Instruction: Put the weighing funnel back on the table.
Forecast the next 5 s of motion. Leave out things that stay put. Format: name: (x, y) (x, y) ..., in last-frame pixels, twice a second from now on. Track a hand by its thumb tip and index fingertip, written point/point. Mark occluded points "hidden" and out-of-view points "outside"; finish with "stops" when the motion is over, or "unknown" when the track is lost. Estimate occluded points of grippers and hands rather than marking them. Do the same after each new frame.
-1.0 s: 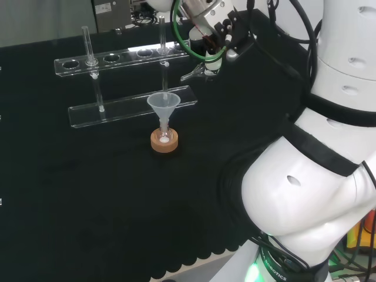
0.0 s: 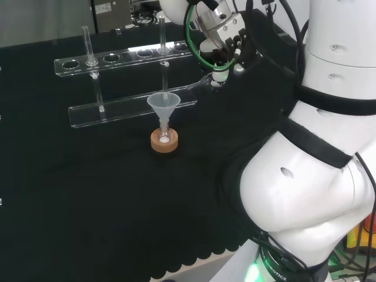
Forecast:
clear glass weighing funnel: (204, 81) (206, 88) (210, 98) (209, 104) (207, 110) (205, 116) (205, 118) (205, 118) (205, 119) stops
five-fingered robot hand: (214, 89)/(209, 73) (216, 95)/(210, 79) (219, 105)/(214, 90) (217, 111)/(212, 97) (215, 118)/(211, 103) (213, 124)/(209, 109) (214, 126)/(209, 110) (214, 126)/(209, 111) (213, 126)/(208, 109) (212, 124)/(205, 105) (211, 123)/(203, 101)

